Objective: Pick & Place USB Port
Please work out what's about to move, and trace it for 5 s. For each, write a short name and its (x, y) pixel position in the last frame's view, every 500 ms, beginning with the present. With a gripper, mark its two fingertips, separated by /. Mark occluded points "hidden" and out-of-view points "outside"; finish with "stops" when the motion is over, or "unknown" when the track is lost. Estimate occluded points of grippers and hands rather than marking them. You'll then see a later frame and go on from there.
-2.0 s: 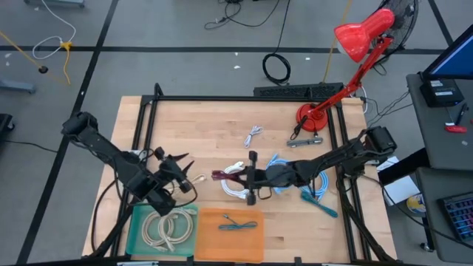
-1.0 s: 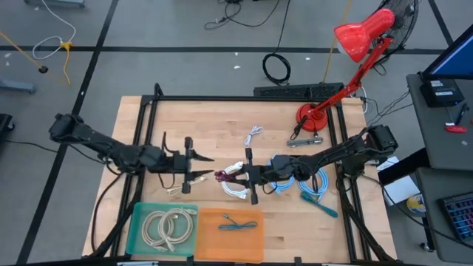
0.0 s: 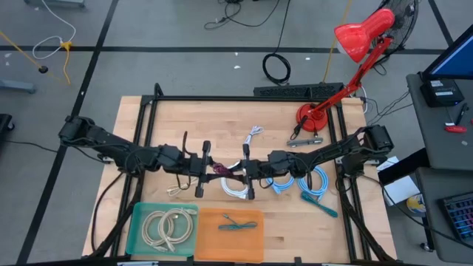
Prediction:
maroon bundled cable: (220, 169) (208, 163) (203, 159) (202, 163) (210, 168) (215, 170) (217, 174) (219, 173) (227, 176) (234, 177) (239, 181)
robot's left gripper: (230, 170)/(229, 175) (215, 166)/(215, 167) (210, 161)/(210, 162) (205, 166)/(205, 167) (212, 170)/(212, 171) (217, 171)/(217, 172) (219, 177)/(218, 177) (222, 173)/(221, 174) (217, 178)/(216, 182) (206, 184)/(206, 187) (207, 179)/(207, 181)
robot's right gripper: (223, 176)/(223, 174) (224, 182)/(223, 177) (224, 184)/(223, 175) (221, 178)/(220, 170) (218, 179)/(218, 168) (218, 178)/(218, 167) (218, 177)/(218, 166) (218, 176)/(218, 168) (218, 175)/(218, 173) (230, 178)/(230, 178) (244, 183)/(244, 183)

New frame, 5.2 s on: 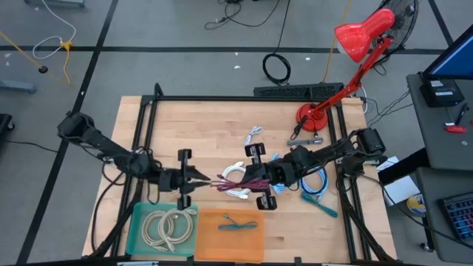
maroon bundled cable: (241, 185) (233, 193) (232, 193) (220, 193) (223, 194) (216, 175) (214, 169) (214, 169) (211, 169) (209, 171) (210, 188)
robot's left gripper: (209, 181)/(209, 185) (224, 183)/(224, 191) (222, 186)/(222, 194) (224, 178)/(225, 187) (207, 153)/(209, 161) (215, 171)/(215, 179) (215, 163)/(216, 171) (215, 166)/(215, 175) (215, 166)/(216, 175) (216, 171)/(216, 172) (214, 168)/(214, 169)
robot's right gripper: (244, 184)/(244, 184) (235, 195)/(235, 194) (238, 196)/(238, 195) (216, 193)/(215, 193) (221, 194)/(221, 193) (212, 172)/(212, 171) (212, 171)/(212, 171) (210, 171)/(210, 170) (208, 169)/(208, 169) (209, 171)/(209, 170) (218, 167)/(218, 160)

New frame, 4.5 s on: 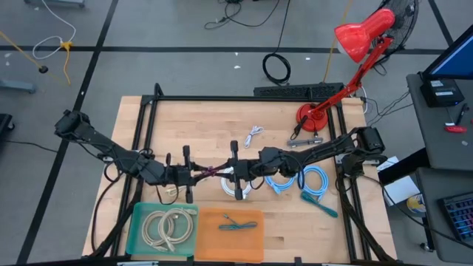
maroon bundled cable: (209, 171) (210, 188) (210, 205) (218, 209) (225, 214) (230, 216) stops
robot's left gripper: (216, 171)/(216, 172) (214, 168)/(214, 169) (204, 209)/(204, 210) (213, 224)/(213, 225) (216, 215)/(215, 217) (223, 207)/(219, 215) (213, 210)/(207, 219) (206, 193)/(202, 203) (207, 169)/(208, 179) (204, 165)/(205, 174) (203, 165)/(204, 174)
robot's right gripper: (209, 171)/(209, 170) (218, 167)/(218, 160) (232, 145)/(239, 134) (235, 138)/(242, 128) (235, 138)/(242, 129) (235, 139)/(242, 129) (231, 144)/(237, 134) (233, 178)/(234, 167) (256, 158)/(261, 150) (274, 152)/(279, 145) (277, 174)/(280, 166)

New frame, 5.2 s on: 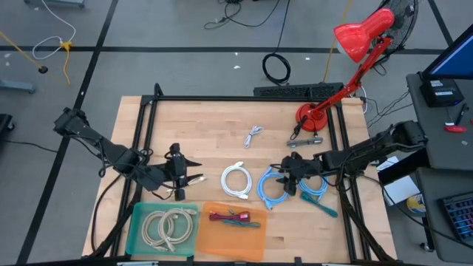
light blue coiled cable: (273, 188) (273, 188) (273, 188) (273, 188) (271, 180) (254, 158) (244, 133) (225, 131) (214, 137) (216, 141) (217, 145)
robot's left gripper: (203, 165)/(204, 174) (203, 166)/(204, 175) (203, 166)/(204, 175) (203, 166)/(204, 175) (203, 166)/(204, 175) (201, 161)/(203, 170) (189, 135)/(195, 141) (203, 135)/(210, 140) (204, 138)/(211, 143) stops
robot's right gripper: (276, 180)/(278, 172) (282, 178)/(285, 171) (281, 182)/(284, 175) (282, 179)/(284, 174) (276, 168)/(277, 167) (262, 139)/(262, 139) (257, 121)/(257, 120) (229, 119)/(229, 119) (225, 132)/(226, 131) (227, 138)/(227, 138) (227, 150)/(228, 150)

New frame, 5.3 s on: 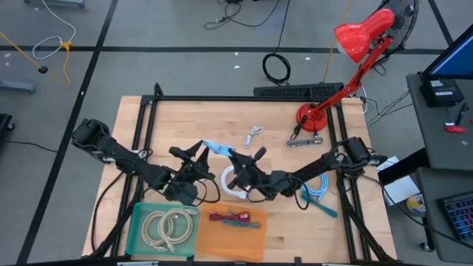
light blue coiled cable: (218, 148) (217, 149) (217, 150) (214, 150) (209, 147) (190, 141) (178, 114) (181, 112) (184, 126) (169, 169) (163, 202)
robot's left gripper: (203, 139)/(209, 144) (201, 138)/(207, 143) (205, 140)/(208, 143) (206, 140)/(207, 142) (198, 139)/(199, 140) (173, 132)/(175, 134) (166, 103)/(168, 105) (154, 88)/(156, 90) (177, 120)/(179, 121) (154, 162)/(155, 162) (151, 198)/(153, 198)
robot's right gripper: (228, 155)/(228, 155) (226, 157)/(226, 157) (224, 159)/(224, 158) (224, 159)/(225, 158) (230, 153)/(236, 147) (240, 143)/(248, 136) (239, 141)/(246, 135) (239, 139)/(246, 132) (239, 137)/(245, 131) (244, 136)/(251, 130) (245, 136)/(252, 130)

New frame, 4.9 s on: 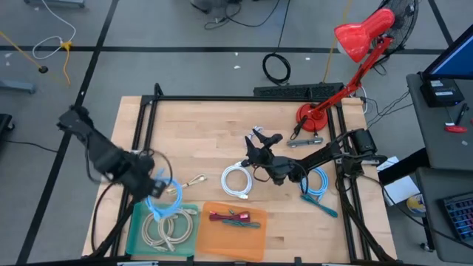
light blue coiled cable: (163, 197) (160, 223) (159, 229) (155, 230) stops
robot's left gripper: (150, 190)/(152, 191) (143, 222)/(145, 223) (146, 220)/(148, 221) (138, 224)/(140, 224) (134, 226)/(136, 227) (132, 222)/(133, 223) (132, 222)/(138, 224) (129, 216)/(133, 218) (145, 197)/(148, 199) (149, 200)/(149, 200) (152, 203)/(152, 203)

